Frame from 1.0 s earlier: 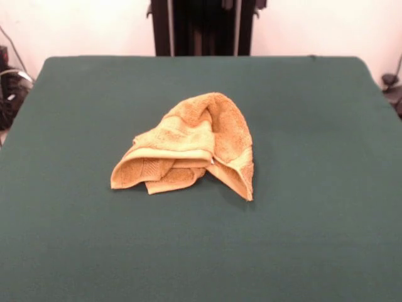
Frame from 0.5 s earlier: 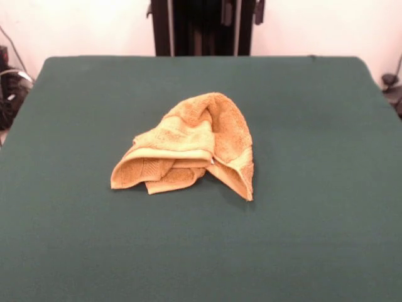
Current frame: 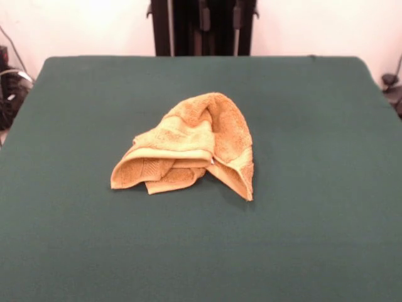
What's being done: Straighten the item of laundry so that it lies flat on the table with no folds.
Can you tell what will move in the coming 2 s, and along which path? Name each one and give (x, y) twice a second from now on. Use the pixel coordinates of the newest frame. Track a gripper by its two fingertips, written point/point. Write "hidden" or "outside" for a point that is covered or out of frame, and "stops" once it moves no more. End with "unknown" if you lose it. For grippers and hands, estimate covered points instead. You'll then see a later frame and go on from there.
gripper: (234, 25)/(210, 27) (239, 45)/(217, 48) (252, 68)/(230, 72) (263, 81)/(241, 87) (264, 87)/(242, 93)

